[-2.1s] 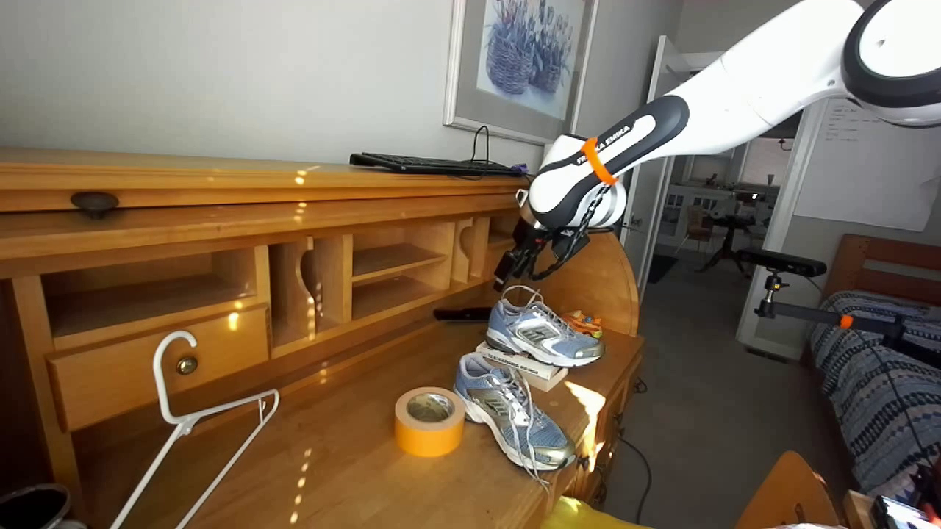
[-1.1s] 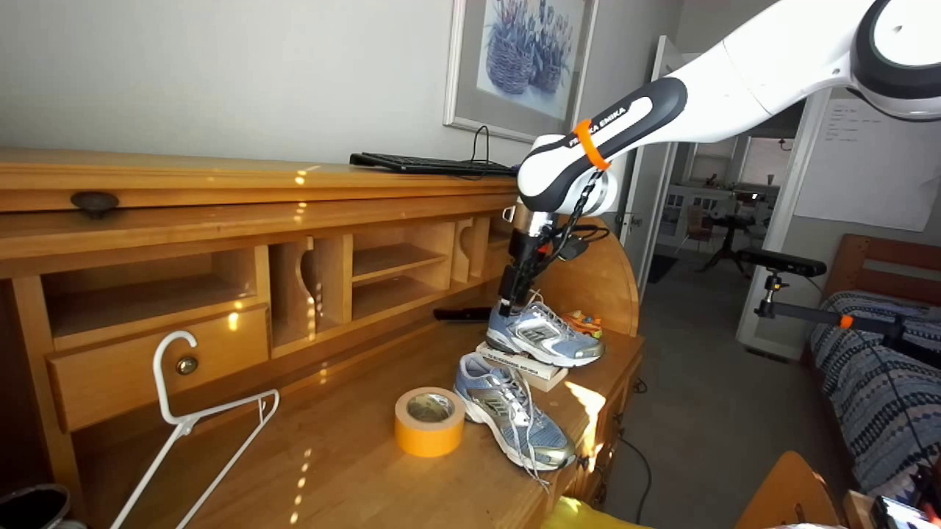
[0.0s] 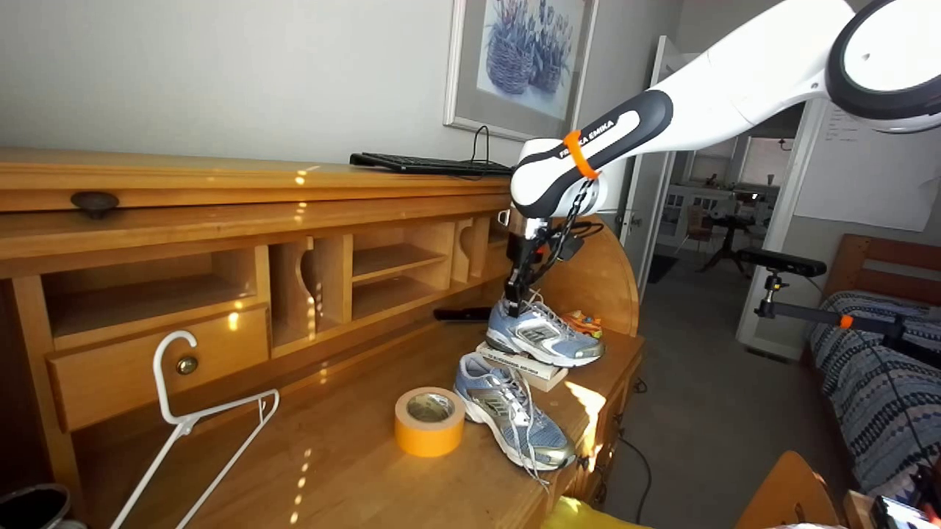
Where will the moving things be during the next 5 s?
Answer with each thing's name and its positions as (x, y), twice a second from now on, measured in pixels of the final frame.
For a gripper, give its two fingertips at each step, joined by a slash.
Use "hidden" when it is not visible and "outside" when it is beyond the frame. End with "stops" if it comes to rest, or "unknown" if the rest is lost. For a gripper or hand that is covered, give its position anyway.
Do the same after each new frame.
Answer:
gripper: (516, 316)/(515, 317) (524, 303)/(523, 303) (523, 305)/(522, 306) (511, 315)/(510, 316) (512, 323)/(509, 326) (510, 313)/(501, 322) (508, 312)/(501, 320) (504, 312)/(504, 313) (503, 303)/(502, 303) (507, 298)/(499, 306) (502, 296)/(501, 297)

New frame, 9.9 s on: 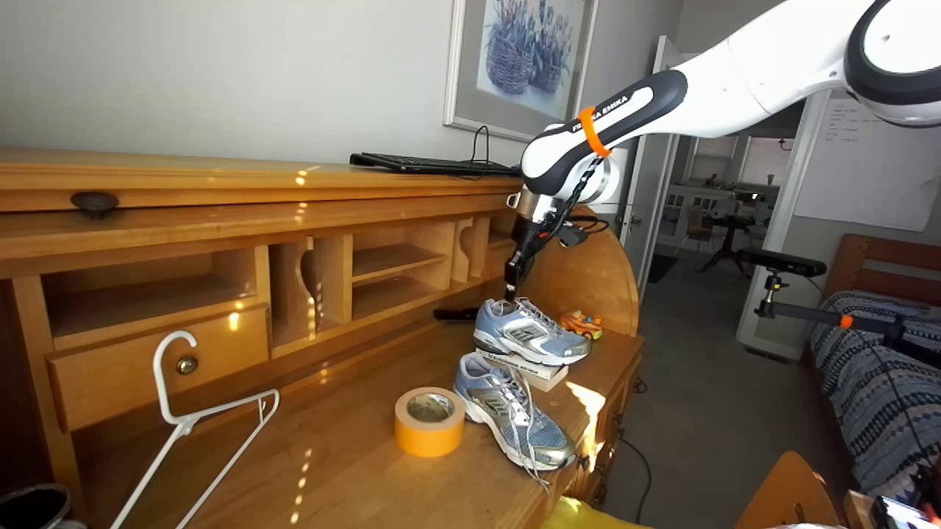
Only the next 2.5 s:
gripper: (510, 301)/(510, 301) (515, 301)/(515, 301) (512, 308)/(512, 308) (507, 305)/(507, 305) (511, 294)/(509, 295) (539, 291)/(528, 300)

